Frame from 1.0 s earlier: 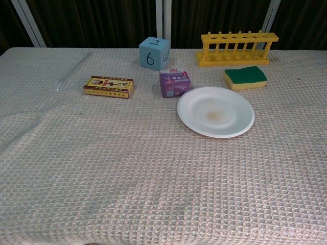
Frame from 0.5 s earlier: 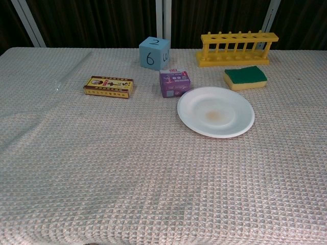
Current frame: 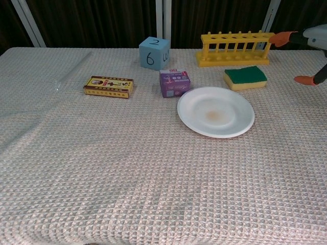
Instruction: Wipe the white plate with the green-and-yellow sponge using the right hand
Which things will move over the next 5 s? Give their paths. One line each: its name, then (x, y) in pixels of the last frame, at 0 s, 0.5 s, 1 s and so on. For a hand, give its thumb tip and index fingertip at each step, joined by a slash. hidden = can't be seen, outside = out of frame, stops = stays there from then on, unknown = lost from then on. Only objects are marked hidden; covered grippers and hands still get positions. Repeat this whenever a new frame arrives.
green-and-yellow sponge: (245, 78) (245, 78) (245, 78) (246, 79) (245, 74) (221, 99) (212, 107) (225, 102) (217, 112) (210, 114) (209, 107)
white plate: (216, 112) (216, 112) (216, 112) (216, 112) (216, 112) (216, 112) (215, 113) (215, 113) (214, 114) (209, 117) (210, 117)
right robot hand: (295, 79)/(270, 40) (260, 79)/(240, 56) (254, 83)/(238, 65) (255, 84)/(242, 69) (256, 78)/(236, 65) (235, 94)/(210, 86) (226, 102)/(200, 95) (239, 97)/(214, 89) (230, 108)/(203, 102) (223, 109)/(197, 103) (223, 102)/(196, 95)

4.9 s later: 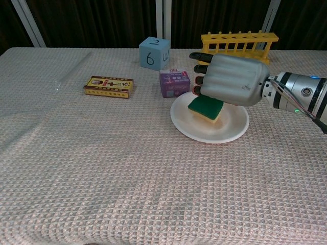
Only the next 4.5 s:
green-and-yellow sponge: (208, 106) (215, 116) (233, 98) (242, 97) (233, 107) (214, 101) (248, 73) (248, 70) (247, 76) (247, 78)
white plate: (209, 117) (216, 115) (227, 107) (231, 105) (231, 105) (221, 109) stops
right robot hand: (222, 101)/(195, 93) (229, 112)/(204, 108) (246, 94)/(222, 87) (255, 94)/(230, 88) (245, 104)/(218, 100) (227, 99)/(200, 92) (259, 75)/(237, 61) (258, 75)/(238, 56) (264, 71)/(236, 39) outside

